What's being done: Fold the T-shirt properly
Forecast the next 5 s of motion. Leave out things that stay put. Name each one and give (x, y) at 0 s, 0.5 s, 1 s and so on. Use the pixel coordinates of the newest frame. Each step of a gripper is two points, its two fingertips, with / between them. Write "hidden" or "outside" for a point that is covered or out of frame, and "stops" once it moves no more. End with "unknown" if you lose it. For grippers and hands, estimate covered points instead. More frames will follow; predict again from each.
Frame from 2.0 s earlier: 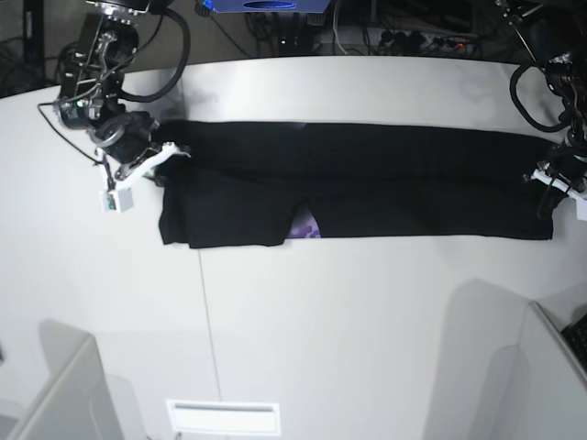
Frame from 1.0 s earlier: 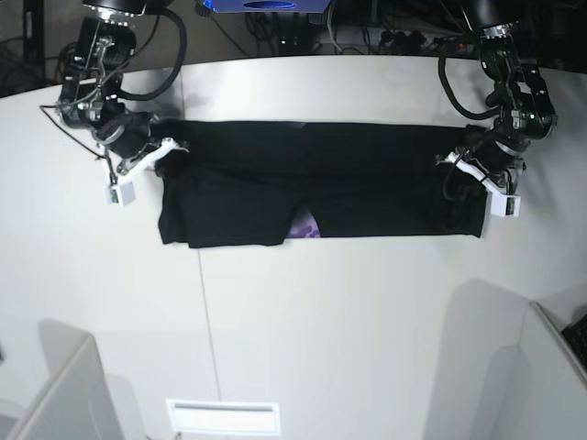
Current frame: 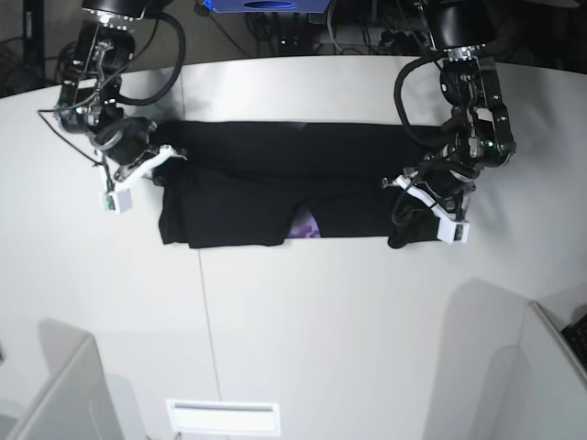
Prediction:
black T-shirt with sun print: (305, 181) (304, 181) (304, 181) (304, 181) (304, 181) (304, 181) (304, 181) (304, 181) (302, 180) (284, 181) (305, 184)
robot's left gripper: (396, 218)/(392, 218) (382, 208)/(378, 208) (382, 209)/(379, 209) (386, 209)/(375, 209) (325, 214)/(296, 206) (493, 200)/(493, 200) (525, 159)/(525, 159) (494, 169)/(494, 169) (459, 185)/(459, 185) (405, 192)/(405, 192) (411, 192)/(411, 192)
robot's right gripper: (170, 190)/(170, 190) (170, 191)/(170, 191) (170, 195)/(170, 195) (170, 194)/(170, 194) (169, 193)/(169, 193) (191, 205)/(157, 200) (194, 212)/(163, 202) (214, 204)/(186, 193) (192, 196)/(190, 195) (187, 207)/(185, 206) (227, 223)/(225, 223)

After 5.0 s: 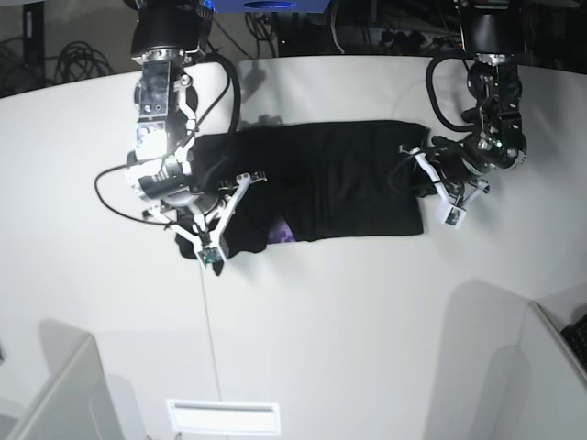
black T-shirt with sun print: (305, 184) (326, 185) (345, 183) (357, 183) (361, 184) (362, 184) (363, 184) (363, 184) (364, 184) (368, 184) (371, 183)
robot's left gripper: (411, 192)/(411, 192) (438, 202)/(438, 202) (437, 201)/(437, 201) (429, 200)/(429, 200) (425, 204)/(425, 204) (485, 191)/(485, 191) (501, 171)/(501, 171) (528, 163)/(528, 163) stops
robot's right gripper: (227, 223)/(225, 223) (288, 226)/(285, 226) (330, 233)/(327, 233) (373, 219)/(370, 220) (377, 229)/(374, 229) (395, 223)/(392, 223) (406, 208)/(404, 209) (391, 216)/(388, 216) (403, 209)/(374, 213) (450, 183)/(421, 198) (473, 167)/(448, 190)

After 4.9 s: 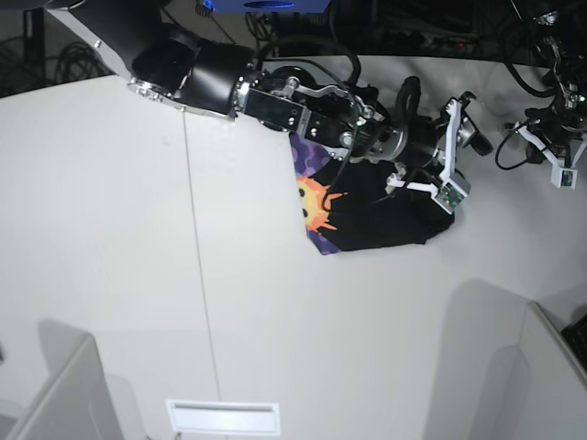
black T-shirt with sun print: (371, 183) (371, 183) (371, 183) (371, 183) (367, 184) (362, 185) (333, 179) (296, 173) (285, 180) (270, 176) (261, 174)
robot's left gripper: (527, 163)/(527, 163) (485, 160)/(485, 160) (484, 173)/(453, 173) (448, 187)/(416, 188) (412, 200)/(383, 203) (392, 202)/(387, 201) (351, 216)/(346, 210) (292, 202)/(291, 194) (282, 215)/(282, 207) (254, 216)/(254, 208) (246, 205)/(247, 197)
robot's right gripper: (490, 158)/(465, 182) (346, 224)/(346, 224) (303, 210)/(303, 210) (305, 196)/(305, 196) (303, 195)/(303, 195) (231, 193)/(231, 193) (146, 183)/(146, 183) (133, 166)/(133, 166) (143, 165)/(143, 165) stops

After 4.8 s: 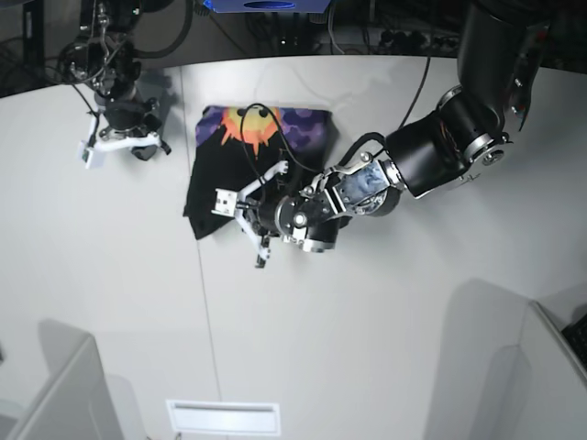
black T-shirt with sun print: (260, 172) (262, 178) (264, 183) stops
robot's left gripper: (242, 204)/(244, 196) (251, 214)/(252, 206) (249, 223)/(252, 204) (251, 301)/(249, 257) (376, 268)/(376, 268) (457, 174)/(456, 173) (482, 76)/(481, 76) (485, 47)/(485, 47) (456, 4)/(455, 4) (386, 1)/(386, 1) (376, 12)/(376, 12)
robot's right gripper: (143, 162)/(143, 162) (142, 162)/(142, 162) (142, 162)/(142, 162) (140, 163)/(140, 163) (137, 178)/(137, 178) (140, 149)/(140, 149) (147, 84)/(147, 84) (185, 26)/(185, 26) outside (214, 0)/(214, 0) (217, 11)/(217, 11)

